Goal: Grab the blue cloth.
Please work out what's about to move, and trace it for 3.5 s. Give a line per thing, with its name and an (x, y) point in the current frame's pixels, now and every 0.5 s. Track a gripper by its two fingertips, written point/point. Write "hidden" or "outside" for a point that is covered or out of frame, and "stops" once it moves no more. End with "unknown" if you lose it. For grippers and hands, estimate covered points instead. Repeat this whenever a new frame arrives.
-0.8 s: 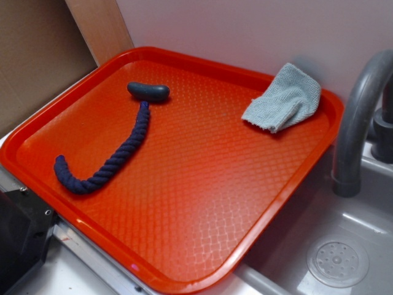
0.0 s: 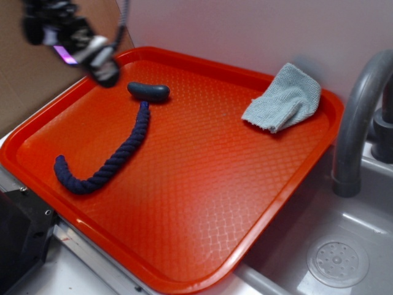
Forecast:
light blue cloth: (284, 100) (284, 100) (284, 100) (284, 100) (285, 101) (283, 99) (244, 76) (206, 53)
robot's right gripper: (88, 55)/(115, 66) (147, 55)/(169, 64) (165, 67)/(189, 79) (239, 81)/(265, 104) (278, 92)/(305, 119) (286, 102)/(307, 121) (278, 107)/(291, 119) (182, 42)/(192, 45)

